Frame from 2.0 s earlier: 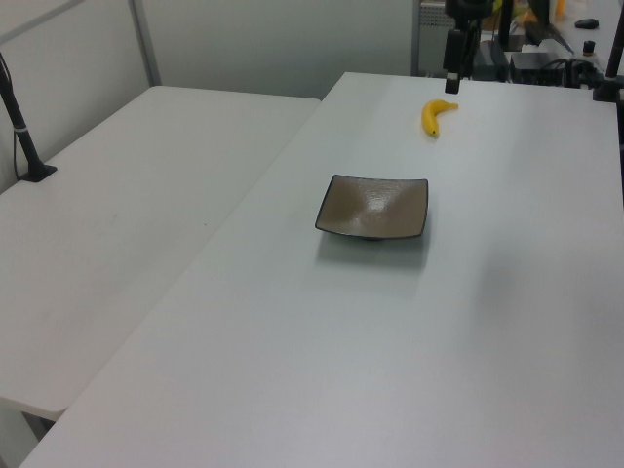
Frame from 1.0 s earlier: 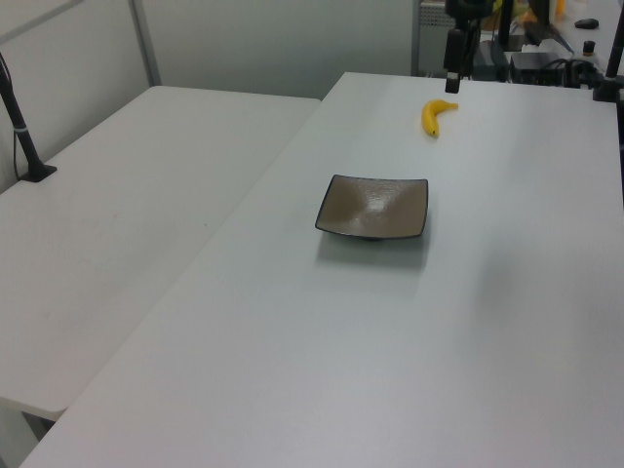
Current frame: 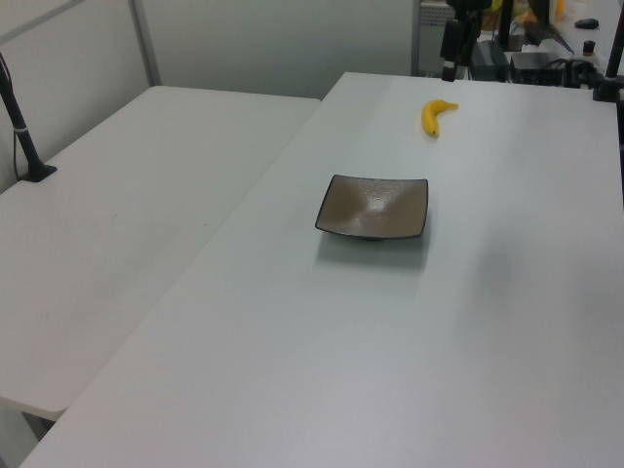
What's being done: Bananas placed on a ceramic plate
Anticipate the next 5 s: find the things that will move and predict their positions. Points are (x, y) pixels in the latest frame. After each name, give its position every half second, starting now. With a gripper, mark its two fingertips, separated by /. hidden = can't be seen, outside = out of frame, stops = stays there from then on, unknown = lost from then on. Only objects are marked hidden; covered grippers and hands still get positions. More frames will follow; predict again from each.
gripper: (452, 75)/(439, 91) (462, 60)/(435, 70) (447, 59)/(410, 60) (431, 78)/(394, 70) (430, 100)/(396, 91) (433, 107)/(401, 102) (430, 122)/(398, 120) (429, 124)/(401, 123) (424, 125)/(405, 125) stops

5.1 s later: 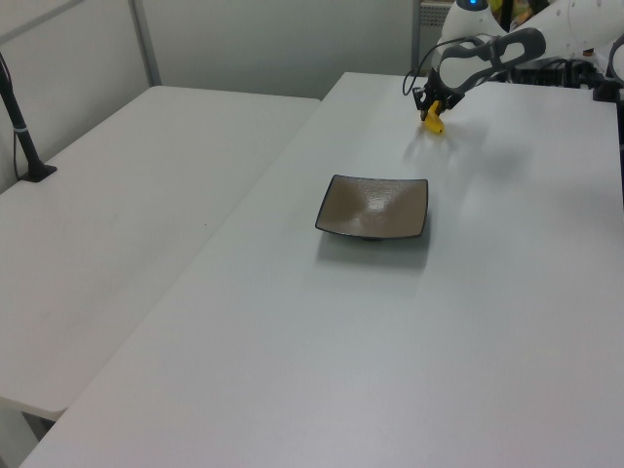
yellow banana: (434, 116) (434, 91) (438, 67) (436, 90) (421, 133) (401, 168) (390, 189) (381, 202) (379, 212) stops
gripper: (420, 126)/(409, 126) (418, 100)/(406, 101) (423, 78)/(411, 80) (424, 102)/(414, 106) (414, 148)/(405, 156) (394, 181)/(387, 190) (383, 204)/(375, 214) (376, 217)/(370, 227) (378, 212)/(366, 232) (382, 172)/(361, 200) (438, 104)/(412, 127)

